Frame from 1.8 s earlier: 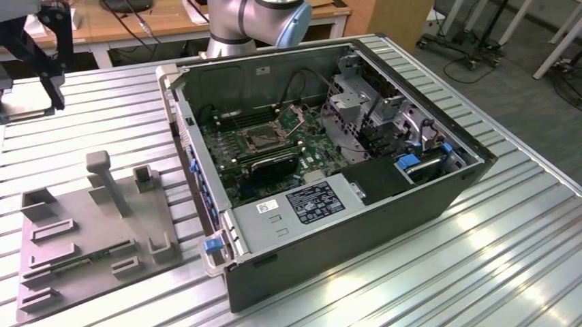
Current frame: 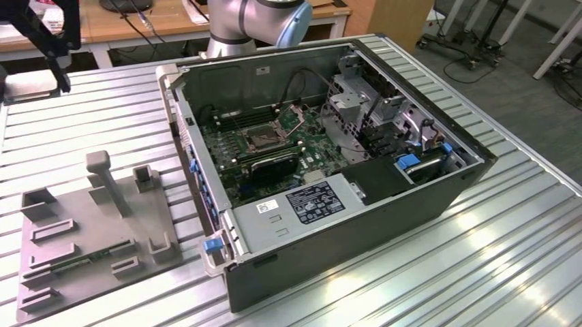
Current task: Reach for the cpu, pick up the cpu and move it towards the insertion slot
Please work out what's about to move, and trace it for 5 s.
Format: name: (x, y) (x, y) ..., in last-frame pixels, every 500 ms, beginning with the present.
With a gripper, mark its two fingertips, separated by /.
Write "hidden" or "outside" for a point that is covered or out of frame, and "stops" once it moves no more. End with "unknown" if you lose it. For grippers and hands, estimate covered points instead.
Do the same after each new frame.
silver square CPU chip: (31, 85) (39, 84) (48, 83) (57, 81) (64, 80) (70, 79) (77, 79) (84, 78) (88, 77) (92, 77) (95, 77)
gripper: (66, 88)/(14, 96) (75, 87)/(24, 95) (83, 86)/(33, 94) (89, 85)/(40, 93) (95, 84)/(46, 92) (101, 83)/(53, 91) (107, 82)/(59, 90) (112, 81)/(65, 89) (116, 81)/(70, 88) (120, 80)/(74, 87) (122, 80)/(77, 87)

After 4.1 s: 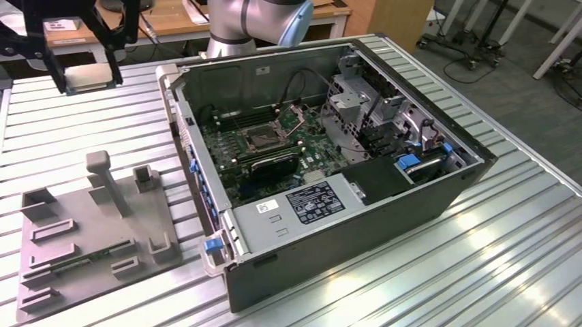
silver square CPU chip: (89, 77) (92, 77) (96, 77) (99, 76) (102, 76) (104, 75) (107, 75) (110, 75) (113, 74) (116, 74) (119, 74)
gripper: (117, 81)/(71, 88) (120, 80)/(74, 87) (123, 80)/(77, 87) (126, 79)/(81, 86) (128, 79)/(83, 86) (131, 79)/(86, 86) (133, 78)/(89, 85) (136, 78)/(92, 85) (139, 77)/(95, 84) (141, 77)/(98, 84) (145, 77)/(101, 83)

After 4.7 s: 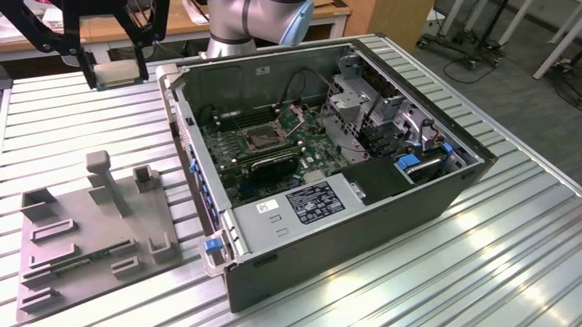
silver square CPU chip: (117, 74) (121, 74) (123, 73) (125, 73) (128, 73) (130, 74) (132, 75) (134, 75) (137, 75) stops
gripper: (143, 77)/(99, 84) (146, 76)/(102, 83) (148, 76)/(105, 83) (150, 76)/(107, 83) (152, 76)/(109, 83) (154, 77)/(112, 84) (156, 78)/(114, 85) (158, 79)/(116, 85) (160, 79)/(119, 86) stops

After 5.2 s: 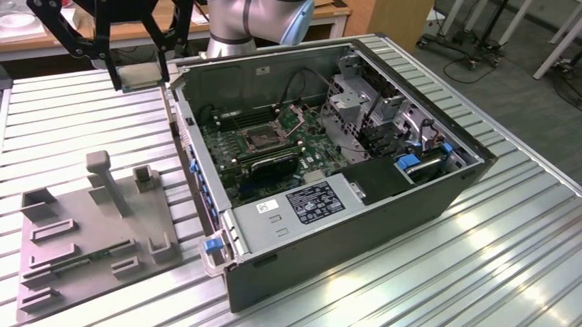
silver square CPU chip: (141, 75) (141, 75) (142, 75) (144, 75) (145, 75) (146, 75) (147, 75) (149, 75) (151, 75) stops
gripper: (163, 79)/(123, 86) (164, 79)/(123, 86) (165, 79)/(124, 86) (166, 79)/(126, 85) (167, 79)/(127, 85) (168, 79)/(128, 85) (169, 79)/(129, 85) (171, 78)/(132, 85) stops

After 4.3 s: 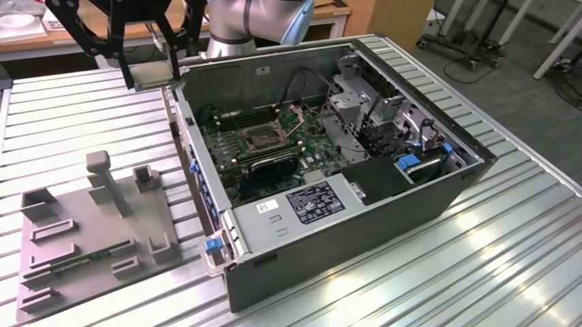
silver square CPU chip: (152, 74) (153, 74) (154, 74) (155, 74) (157, 74) (159, 74) (161, 73) (163, 73) stops
gripper: (174, 78)/(135, 85) (175, 78)/(136, 84) (176, 78)/(137, 84) (177, 78)/(138, 84) (178, 78)/(139, 84) (179, 78)/(141, 84) (181, 78)/(142, 84) (184, 77)/(146, 84) (186, 77)/(149, 83) stops

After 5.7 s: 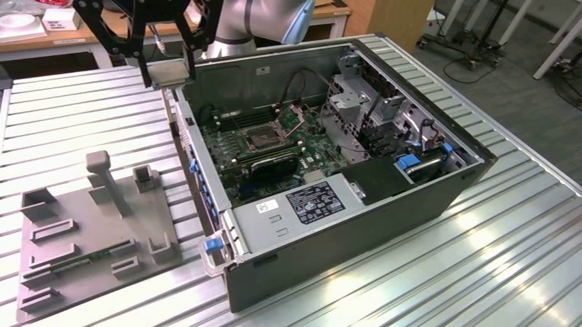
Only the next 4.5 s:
silver square CPU chip: (169, 73) (170, 73) (171, 73) (172, 73) (173, 72) (175, 72) (177, 72) (180, 72) (182, 72) (185, 72)
gripper: (189, 77)/(152, 83) (190, 77)/(153, 83) (191, 77)/(154, 83) (192, 77)/(155, 83) (193, 77)/(157, 83) (195, 77)/(158, 83) (197, 76)/(160, 83) (199, 77)/(163, 83) (201, 77)/(165, 83) (205, 76)/(169, 82)

